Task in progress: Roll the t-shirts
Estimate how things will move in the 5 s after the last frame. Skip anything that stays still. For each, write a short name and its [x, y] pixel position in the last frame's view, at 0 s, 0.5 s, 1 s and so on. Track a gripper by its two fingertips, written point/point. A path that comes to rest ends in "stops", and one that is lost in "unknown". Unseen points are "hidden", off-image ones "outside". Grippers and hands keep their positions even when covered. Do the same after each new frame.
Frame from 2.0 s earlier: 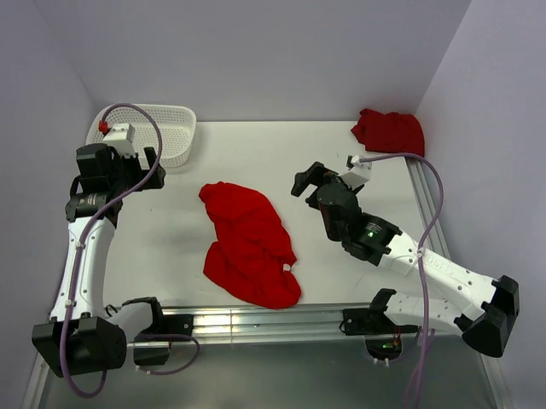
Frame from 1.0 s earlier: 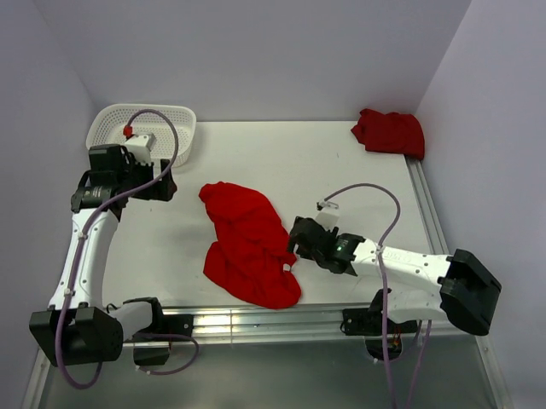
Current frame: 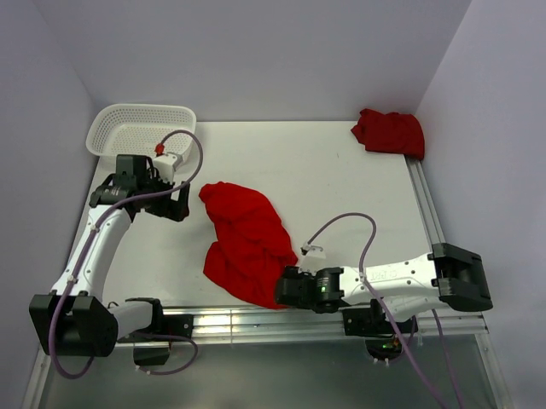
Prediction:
loose red t-shirt: [250, 245] [250, 245] [253, 226] [287, 206] [287, 209] [287, 212] [290, 208] [289, 154] [282, 180] [263, 206] [263, 206]
robot's left gripper: [163, 204]/[188, 213] [165, 208]/[190, 217] [183, 216]/[203, 223] [212, 218]/[222, 224] [219, 208]/[233, 213] [223, 194]/[236, 198] [228, 185]/[228, 185] [176, 99]/[176, 99] [172, 160]/[172, 160] [187, 205]/[187, 205] [190, 207]/[190, 207]
robot's right gripper: [282, 295]/[302, 297] [292, 295]/[292, 295] [311, 219]/[311, 219] [326, 140]/[326, 140] [334, 145]/[334, 145] [338, 153]/[338, 153] [348, 148]/[348, 148] [386, 120]/[386, 120] [378, 164]/[378, 164] [359, 195]/[359, 195] [349, 207]/[361, 217]

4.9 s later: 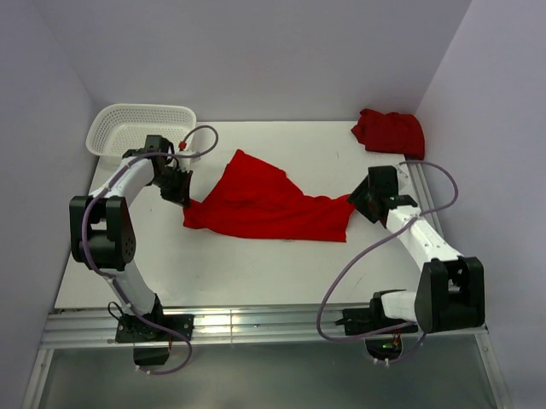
loose red t-shirt: [263, 206] [263, 206] [263, 206] [269, 195] [285, 200] [285, 188] [281, 152] [275, 130] [277, 172] [278, 198] [280, 193]
robot's left gripper: [190, 207]/[190, 207] [190, 209]/[190, 209] [188, 209]/[188, 209] [179, 196]/[179, 196] [156, 161]/[156, 161] [138, 95]/[138, 95] [183, 81]/[183, 81] [139, 37]/[139, 37] [174, 214]/[174, 214] [172, 237]/[172, 237] [168, 222]/[168, 222]
robot's right gripper: [350, 201]/[363, 212] [342, 216]/[353, 225] [346, 217]/[346, 217] [369, 191]/[369, 191] [395, 177]/[395, 177] [406, 148]/[406, 148] [361, 89]/[361, 89] [389, 63]/[389, 63] [359, 218]/[359, 218] [356, 230]/[356, 230] [369, 213]/[369, 213]

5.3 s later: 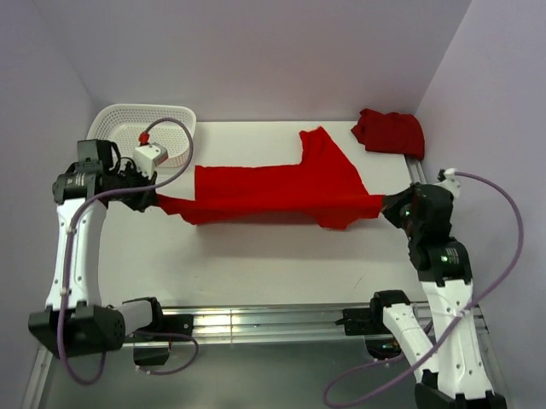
loose red t-shirt: [282, 187] [286, 180] [288, 162] [290, 142] [283, 153] [277, 171] [276, 173] [276, 173] [276, 173] [276, 173] [274, 178]
robot's left gripper: [158, 200]/[158, 200] [154, 136]/[154, 136] [183, 61]/[183, 61] [157, 50]/[157, 50] [178, 176]/[178, 176] [179, 211]/[179, 211] [178, 207]/[178, 207] [177, 208]/[177, 208] [177, 208]/[177, 208] [176, 210]/[176, 210] [170, 218]/[170, 218]
robot's right gripper: [386, 198]/[386, 198] [385, 143]/[385, 143] [366, 66]/[366, 66] [385, 81]/[385, 81] [361, 178]/[361, 178] [357, 205]/[360, 207] [339, 204]/[351, 212] [326, 238]/[336, 243] [326, 233]/[333, 237] [331, 234]/[331, 234] [344, 242]/[344, 242]

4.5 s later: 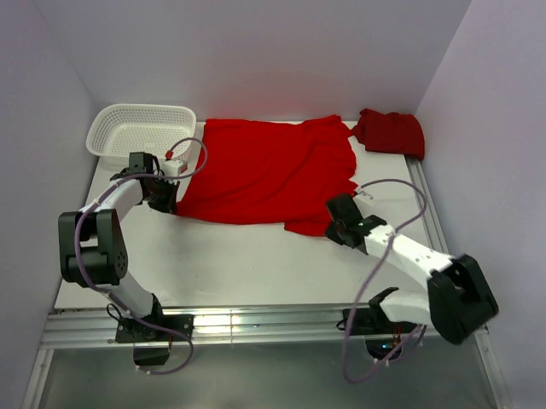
loose red t-shirt: [276, 173] [274, 179] [272, 185] [270, 192] [270, 197] stops
robot's left gripper: [176, 210]/[176, 210] [170, 218]/[170, 218] [165, 227]/[165, 227] [167, 240]/[167, 240] [161, 239]/[172, 245] [166, 249]/[173, 253] [169, 255]/[173, 257] [171, 256]/[171, 256] [168, 258]/[168, 258] [165, 247]/[172, 252] [172, 252]/[176, 260]
robot's right gripper: [331, 233]/[331, 233] [345, 243]/[345, 243] [359, 248]/[359, 248] [376, 250]/[376, 250] [371, 252]/[371, 252] [369, 251]/[369, 251] [369, 251]/[369, 251] [369, 249]/[369, 249] [375, 244]/[375, 244] [375, 246]/[375, 246] [369, 244]/[369, 244]

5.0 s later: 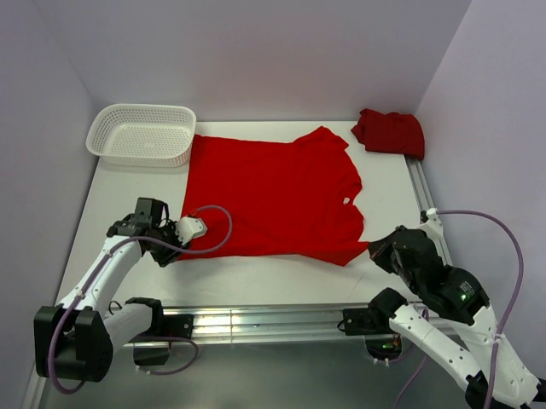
loose red t-shirt: [270, 198] [270, 198] [270, 198] [270, 197] [271, 198] [273, 201] [275, 196] [276, 192] stops
robot's left gripper: [171, 252]/[176, 260] [172, 248]/[176, 258] [175, 254]/[178, 263] [177, 257]/[177, 257] [175, 259]/[175, 259] [172, 254]/[172, 254] [184, 221]/[184, 221] [191, 201]/[191, 201] [188, 194]/[188, 194] stops
robot's right gripper: [369, 244]/[369, 244] [367, 242]/[367, 242] [367, 242]/[367, 242] [369, 243]/[369, 243] [379, 244]/[379, 244] [384, 242]/[384, 242] [365, 207]/[365, 207] [360, 193]/[360, 193] [364, 180]/[364, 180] [364, 180]/[364, 180] [361, 172]/[361, 172]

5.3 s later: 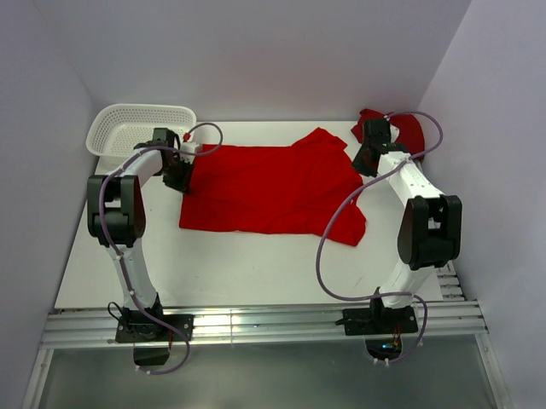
robot's left gripper: [186, 192]/[189, 193] [180, 183]/[195, 188] [170, 169]/[187, 175] [170, 179]/[186, 186] [171, 183]/[186, 189] [171, 186]/[186, 192] [171, 187]/[186, 192] [173, 193]/[188, 199] [174, 203]/[191, 209] [171, 222]/[186, 225] [184, 227]/[191, 227]
robot's right gripper: [359, 171]/[359, 171] [356, 176]/[357, 176] [354, 179]/[361, 183] [334, 206]/[342, 210] [334, 209]/[341, 213] [337, 207]/[337, 207] [329, 174]/[329, 174] [320, 171]/[320, 171] [311, 169]/[322, 172] [336, 185]/[348, 191] [346, 226]/[359, 237]

